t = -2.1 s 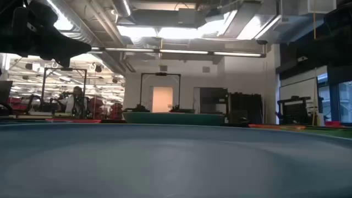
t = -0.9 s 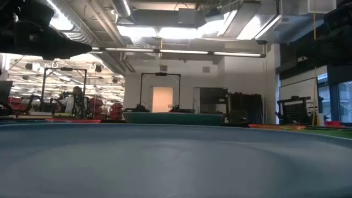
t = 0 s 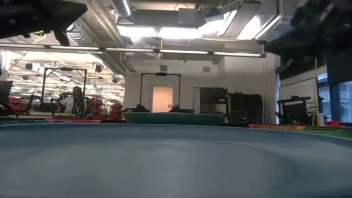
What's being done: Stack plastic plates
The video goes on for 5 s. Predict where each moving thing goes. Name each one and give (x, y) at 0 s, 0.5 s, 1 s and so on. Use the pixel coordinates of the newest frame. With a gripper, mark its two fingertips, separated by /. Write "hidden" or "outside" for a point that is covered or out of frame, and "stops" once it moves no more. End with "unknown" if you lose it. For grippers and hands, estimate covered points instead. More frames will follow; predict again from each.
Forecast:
deep opaque green plate: (174, 119) (174, 119) (174, 119) (176, 117) (184, 118) (195, 100) (205, 67) (205, 58) (187, 87) (169, 117) (169, 117)
left gripper: (87, 6)/(86, 10) (90, 6)/(90, 10) (97, 11)/(97, 15) (97, 12)/(97, 17) stops
right gripper: (265, 45)/(266, 51) (231, 75)/(233, 79) (220, 103)/(233, 111) (219, 115)/(229, 121) (220, 117)/(229, 122) (246, 92)/(252, 98) (286, 50)/(292, 57) (303, 30)/(311, 40) (282, 42)/(299, 57) (262, 55)/(286, 74) (240, 65)/(260, 80)

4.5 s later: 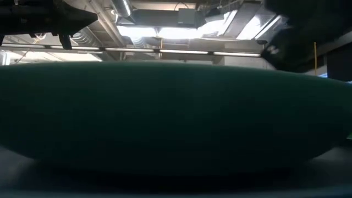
pink plate: hidden hidden hidden hidden hidden hidden hidden hidden (160, 54) (177, 39) (171, 67)
right gripper: (262, 55)/(286, 74) (240, 65)/(260, 80) (218, 76)/(233, 86) (204, 88)/(216, 95) (195, 101)/(206, 107) (187, 114)/(195, 119) (189, 115)/(193, 119) (186, 91)/(191, 95) (198, 48)/(203, 53) (247, 17)/(253, 27) (216, 41)/(229, 55)

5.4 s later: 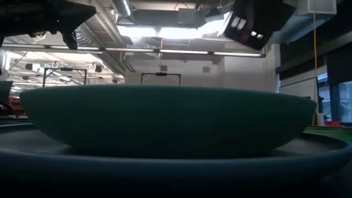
clear plate with tape strip: hidden hidden hidden hidden hidden (338, 41) (199, 32) hidden hidden hidden hidden
right gripper: (224, 34)/(260, 50) (300, 8)/(312, 41) outside outside outside outside (278, 55)/(289, 66) (268, 56)/(276, 69) (258, 58)/(263, 71) (264, 74)/(269, 86) (294, 113)/(305, 118)

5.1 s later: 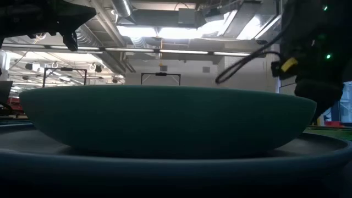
translucent lime green plate: (329, 133) (321, 130) (281, 114) (243, 95) (206, 76) (169, 56) hidden hidden hidden hidden hidden
right gripper: (300, 121)/(312, 124) (297, 125)/(302, 127) (277, 103)/(283, 106) (260, 85)/(266, 89) (243, 67)/(249, 73) (225, 48)/(232, 56) (205, 33)/(241, 35) (238, 51)/(252, 51) (246, 90)/(258, 94) (244, 115)/(262, 119) (249, 122)/(264, 125)

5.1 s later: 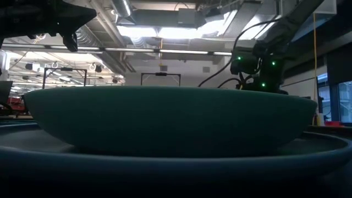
translucent orange plate: hidden hidden hidden (197, 85) (182, 60) (167, 56) (158, 71) hidden hidden hidden hidden
left gripper: (96, 10)/(96, 14) (96, 10)/(96, 15) (97, 11)/(97, 16) (97, 12)/(97, 17) (97, 13)/(97, 17) (97, 13)/(97, 18) (96, 14)/(96, 18) (99, 25)/(89, 33) (106, 35)/(81, 50) (109, 25)/(83, 38) (86, 48)/(72, 52)
right gripper: (250, 124)/(264, 127) (253, 124)/(259, 126) (230, 105)/(235, 107) (207, 73)/(212, 75) (217, 50)/(225, 49) (209, 37)/(230, 45) (206, 25)/(234, 46) (239, 9)/(252, 29) (250, 13)/(267, 24) (254, 12)/(275, 7) (254, 10)/(275, 6)

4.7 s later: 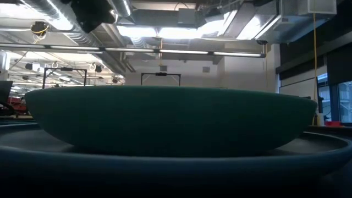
translucent turquoise plate: (17, 123) (17, 123) (17, 123) (17, 123) (17, 121) (42, 108) (102, 58) (144, 38) (150, 67) hidden hidden
left gripper: (114, 21)/(87, 32) (67, 66)/(63, 65) (40, 104)/(32, 103) (40, 120)/(21, 121) (31, 123)/(22, 124) (50, 98)/(43, 97) (91, 42)/(85, 43) (124, 18)/(118, 22) (133, 46)/(127, 52) (119, 50)/(114, 54) (105, 53)/(101, 57)

